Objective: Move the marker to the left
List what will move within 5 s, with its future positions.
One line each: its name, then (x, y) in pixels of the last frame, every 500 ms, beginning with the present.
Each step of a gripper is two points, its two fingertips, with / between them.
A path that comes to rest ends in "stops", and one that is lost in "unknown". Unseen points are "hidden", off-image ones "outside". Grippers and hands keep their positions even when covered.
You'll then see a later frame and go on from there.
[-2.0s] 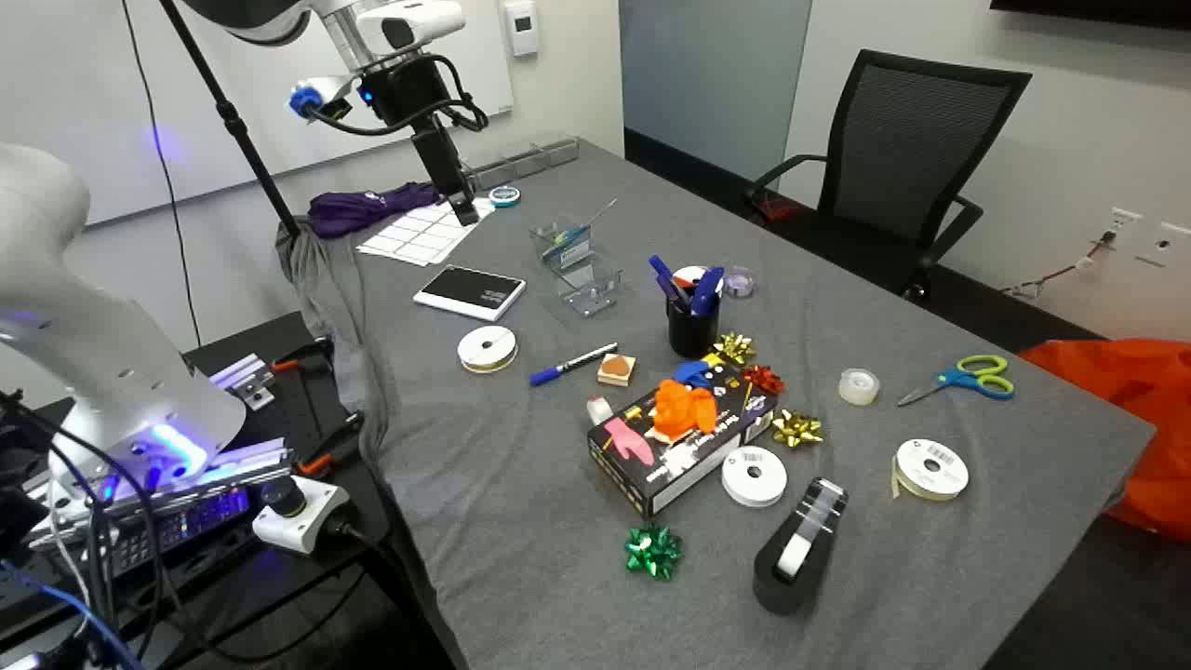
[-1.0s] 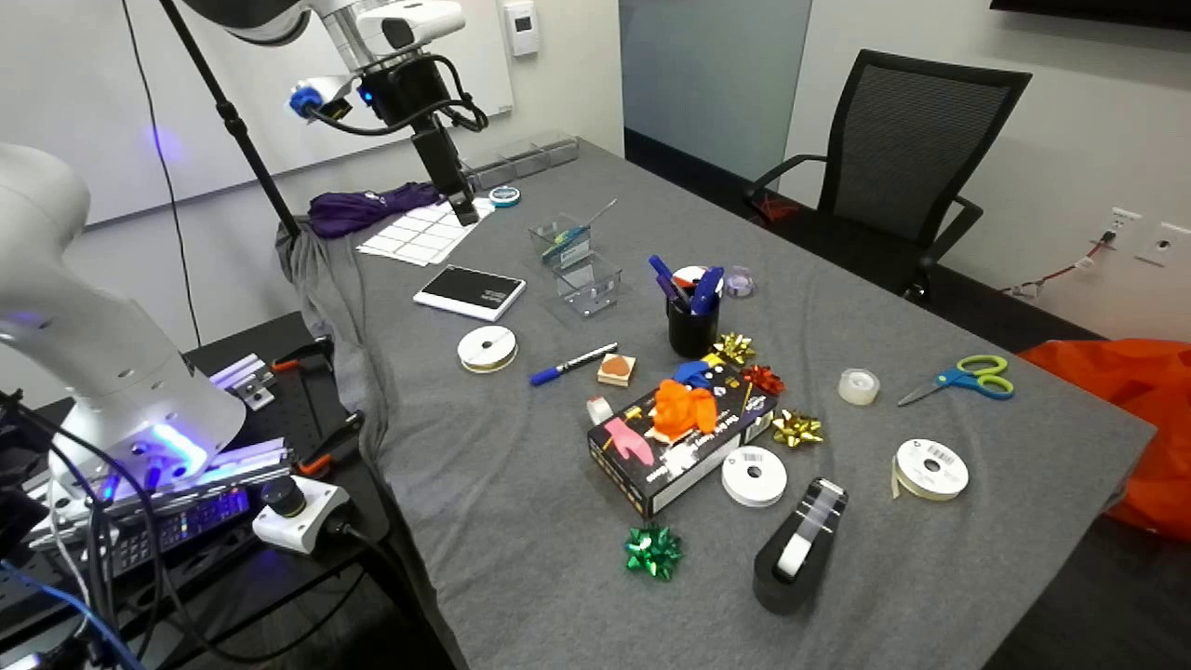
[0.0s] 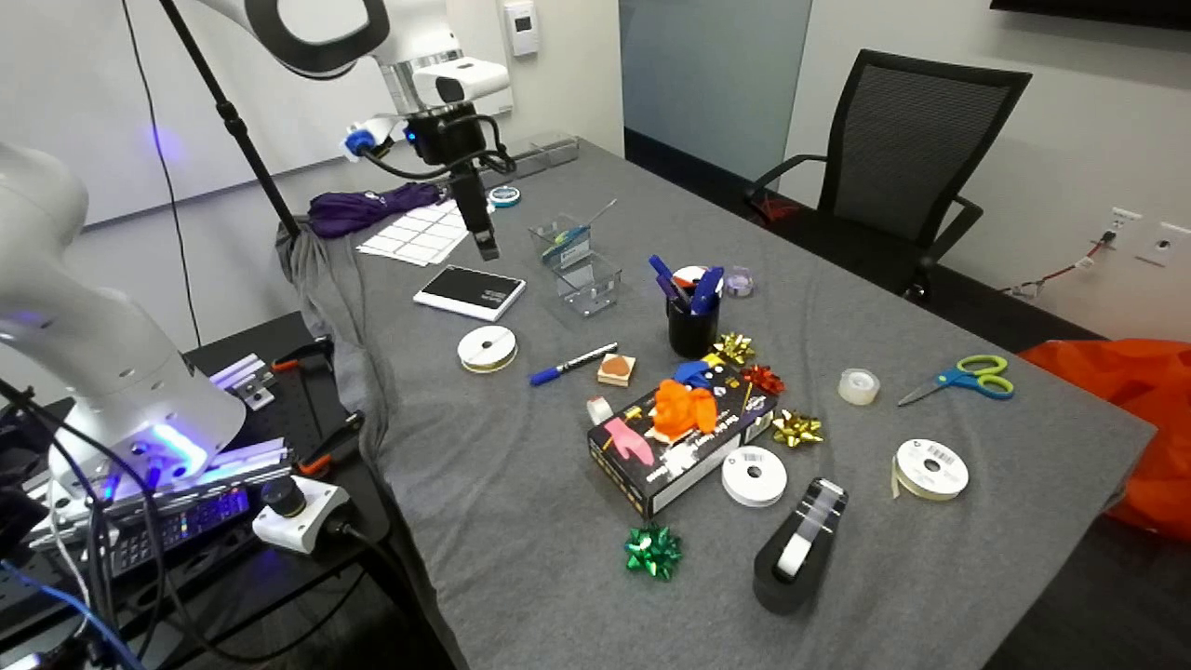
gripper: (494, 254)/(488, 233) (536, 281)/(526, 259) (543, 283)/(532, 261) (541, 313)/(530, 284) (566, 340)/(549, 307) (563, 374)/(546, 339) (562, 386)/(546, 352) (560, 387)/(548, 363) (558, 381)/(554, 373) (561, 373)/(557, 366) (541, 365)/(537, 357)

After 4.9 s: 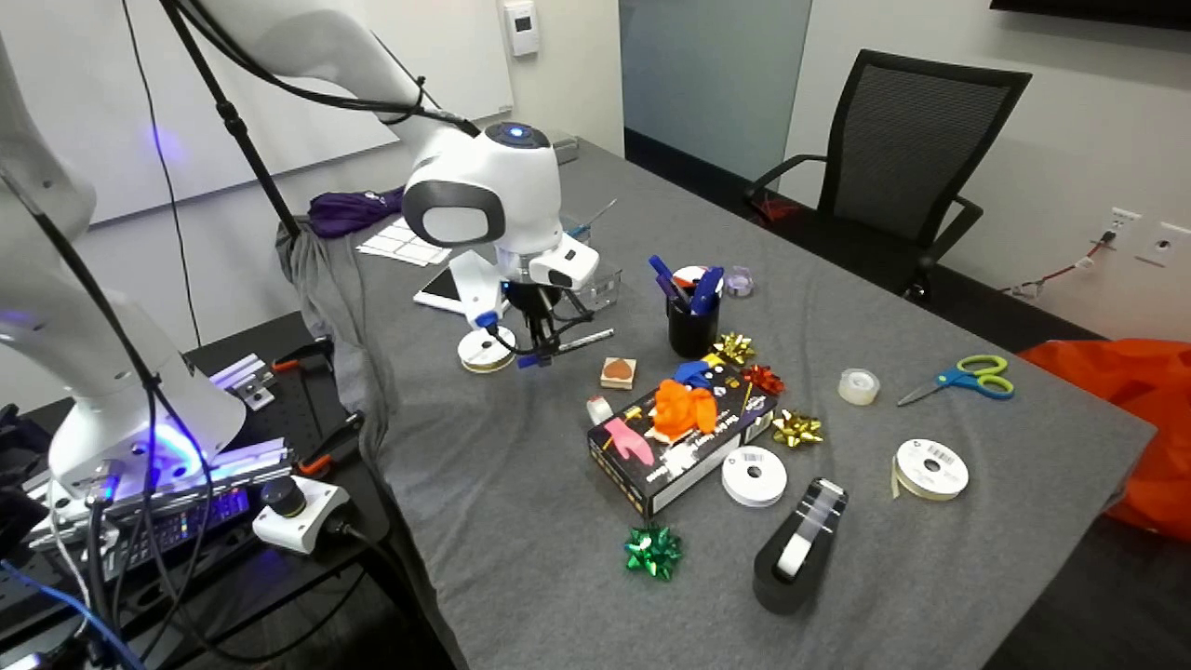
blue-capped marker: (566, 348) (527, 355) (496, 356) (474, 349) (460, 332) (458, 326) (448, 314) (432, 304) (412, 301) (398, 301) (390, 303)
gripper: (546, 364)/(542, 356) (504, 379)/(499, 371) (481, 372)/(475, 366) (463, 365)/(457, 360) (447, 348)/(440, 342) (445, 342)/(439, 336) (438, 331)/(431, 326) (426, 310)/(420, 306) (405, 308)/(397, 304) (379, 321)/(370, 318) (376, 323)/(348, 314)

